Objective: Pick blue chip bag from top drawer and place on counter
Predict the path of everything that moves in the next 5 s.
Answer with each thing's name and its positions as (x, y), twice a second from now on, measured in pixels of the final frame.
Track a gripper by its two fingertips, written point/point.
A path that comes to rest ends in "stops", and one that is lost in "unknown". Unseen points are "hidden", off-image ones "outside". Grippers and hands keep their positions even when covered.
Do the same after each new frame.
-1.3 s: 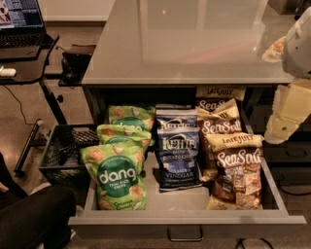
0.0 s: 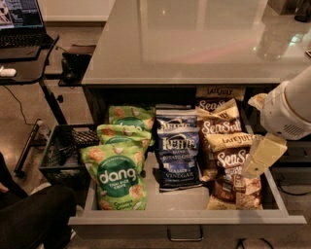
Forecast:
robot gripper: (247, 175)/(250, 102) (241, 178)/(245, 107) (230, 182)/(235, 111) (214, 184)/(216, 116) (201, 184)/(201, 118) (198, 184)/(198, 118) (188, 182)/(187, 119) (184, 178)/(178, 119) (180, 175)/(172, 119) (178, 174)/(170, 121) (176, 174)/(169, 126)

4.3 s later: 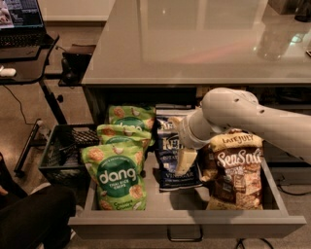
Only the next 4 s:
blue Kettle chip bag: (179, 159) (179, 163) (178, 166) (178, 168) (177, 171) (175, 164) (174, 158) (173, 144) (174, 131)
robot gripper: (179, 175)/(171, 120) (177, 174)/(169, 124) (175, 169)/(168, 131) (172, 162)/(168, 140) (170, 155)/(168, 148) (169, 151)/(167, 141) (168, 146)/(166, 135) (166, 135)/(165, 121) (169, 120)/(168, 105)

